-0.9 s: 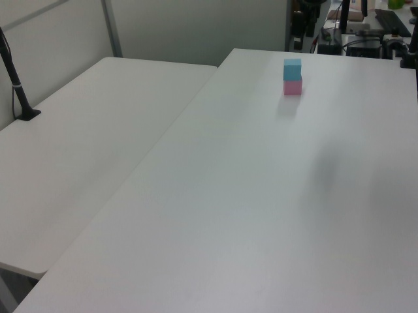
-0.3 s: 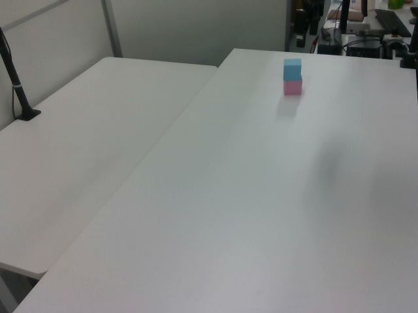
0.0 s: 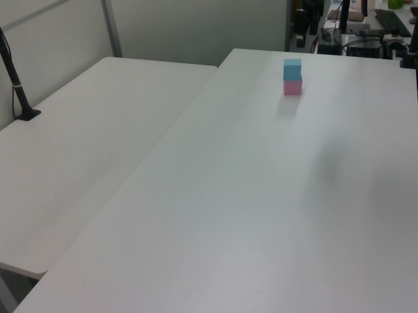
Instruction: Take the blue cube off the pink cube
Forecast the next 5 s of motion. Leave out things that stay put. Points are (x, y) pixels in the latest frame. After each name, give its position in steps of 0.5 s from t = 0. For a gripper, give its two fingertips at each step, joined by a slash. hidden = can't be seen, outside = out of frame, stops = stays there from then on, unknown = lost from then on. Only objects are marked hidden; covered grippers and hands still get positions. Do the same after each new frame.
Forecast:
blue cube: (293, 70) (293, 70) (293, 70) (293, 70) (293, 70) (292, 70) (284, 67) (255, 98) (234, 144) (231, 171) (231, 188)
gripper: (313, 36)/(301, 47) (313, 35)/(303, 47) (311, 34)/(306, 47) (304, 47)/(299, 61) (301, 56)/(295, 70) (299, 59)/(293, 72) (289, 62)/(285, 70) (260, 92)/(256, 101) (238, 136)/(233, 146) (234, 172)/(231, 187) (233, 163)/(228, 187)

